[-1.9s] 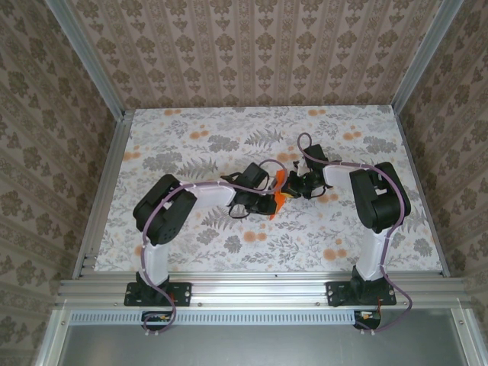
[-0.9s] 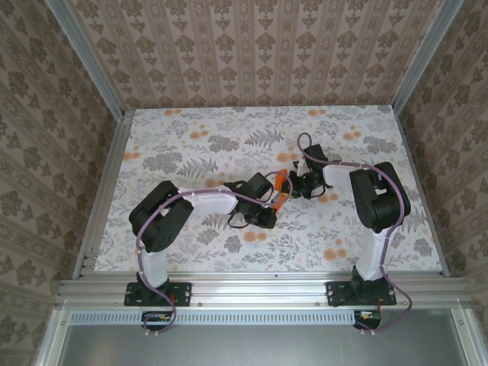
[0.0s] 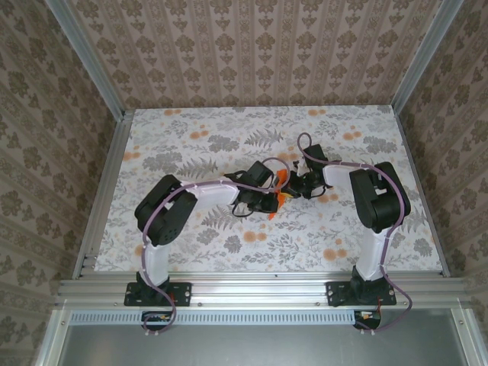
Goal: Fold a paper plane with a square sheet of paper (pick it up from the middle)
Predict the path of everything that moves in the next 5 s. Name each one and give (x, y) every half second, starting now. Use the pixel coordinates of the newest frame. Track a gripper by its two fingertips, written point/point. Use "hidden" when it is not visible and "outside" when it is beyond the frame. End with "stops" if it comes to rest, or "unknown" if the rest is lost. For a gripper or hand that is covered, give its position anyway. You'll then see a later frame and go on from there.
orange paper plane: (280, 192) (280, 192) (279, 192) (278, 192) (277, 191) (276, 190) (275, 190) (275, 191) (274, 191) (272, 191) (273, 183)
robot's left gripper: (274, 209)/(275, 209) (271, 219)/(272, 219) (272, 209)/(273, 209) (274, 203)/(275, 203) (274, 203)/(274, 203) (273, 203)/(273, 203) (273, 204)/(273, 204) (271, 207)/(271, 207) stops
robot's right gripper: (281, 195)/(281, 195) (281, 195)/(281, 195) (281, 195)/(281, 195) (280, 193)/(281, 194) (280, 188)/(281, 189) (273, 191)/(274, 191) (273, 188)/(273, 188) (279, 180)/(279, 180) (271, 192)/(272, 192) (268, 187)/(269, 188) (267, 178)/(267, 178)

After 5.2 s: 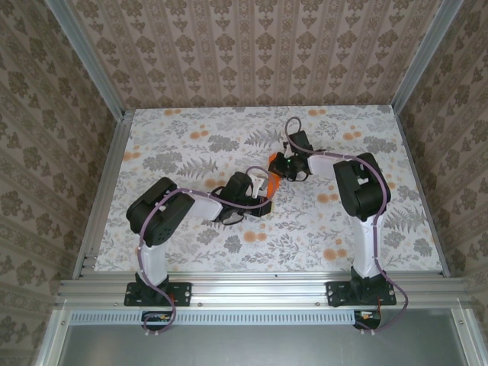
orange paper plane: (273, 178) (279, 186) (276, 194) (276, 195) (275, 195) (275, 197) (276, 198) stops
robot's left gripper: (270, 209)/(271, 209) (261, 213)/(263, 213) (267, 210)/(269, 210) (269, 204)/(270, 203) (273, 204)/(273, 204) (271, 209)/(271, 209) (271, 209)/(271, 209) (271, 209)/(271, 209) (271, 210)/(271, 210) stops
robot's right gripper: (270, 170)/(270, 171) (275, 181)/(275, 181) (273, 189)/(273, 189) (272, 189)/(273, 189) (272, 189)/(272, 189) (271, 180)/(271, 181) (272, 180)/(272, 180) (269, 195)/(270, 195) (269, 186)/(269, 186) (269, 177)/(270, 177) (280, 159)/(283, 161)

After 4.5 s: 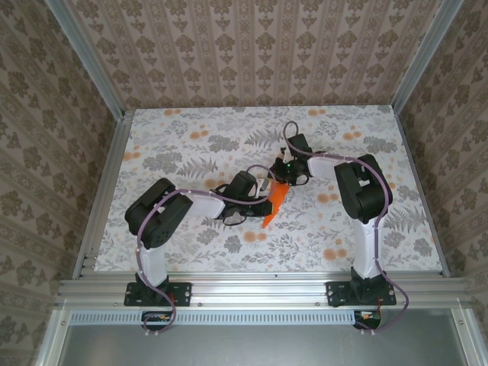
orange paper plane: (276, 200) (276, 201) (275, 202) (275, 203) (273, 201) (269, 196) (267, 194) (266, 194) stops
robot's left gripper: (271, 211)/(271, 211) (271, 214)/(271, 214) (267, 201)/(279, 205) (266, 201)/(279, 207) (267, 202)/(271, 203) (260, 194)/(260, 194) (257, 197)/(257, 197) stops
robot's right gripper: (269, 177)/(270, 178) (280, 160)/(282, 161) (303, 163)/(318, 171) (311, 179)/(328, 190) (311, 179)/(327, 190) (302, 184)/(317, 192) (276, 200)/(290, 204) (267, 203)/(282, 206) (261, 207)/(274, 209) (256, 205)/(267, 207) (260, 204)/(266, 206)

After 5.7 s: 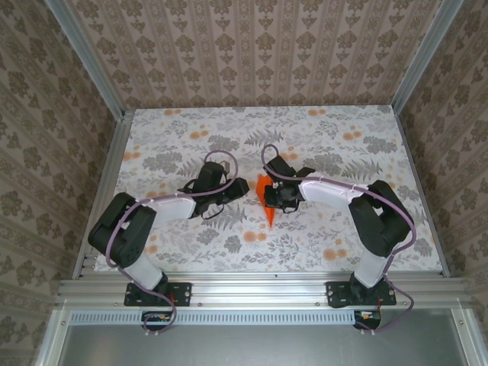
orange paper plane: (267, 197) (264, 201) (262, 200) (261, 184) (260, 169) (262, 165) stops
robot's left gripper: (239, 191)/(247, 187) (225, 195)/(234, 191) (223, 196)/(232, 191) (216, 197)/(226, 191) (203, 198)/(216, 191) (186, 196)/(202, 188) (138, 182)/(165, 169) (122, 198)/(149, 188) (138, 179)/(164, 176) (146, 178)/(172, 176) (147, 174)/(173, 173)
robot's right gripper: (269, 204)/(271, 204) (264, 209)/(269, 208) (265, 208)/(268, 208) (266, 194)/(267, 194) (267, 174)/(269, 174) (265, 162)/(278, 159) (318, 148)/(349, 150) (347, 171)/(375, 179) (334, 167)/(361, 170) (329, 168)/(356, 170) (330, 168)/(356, 170)

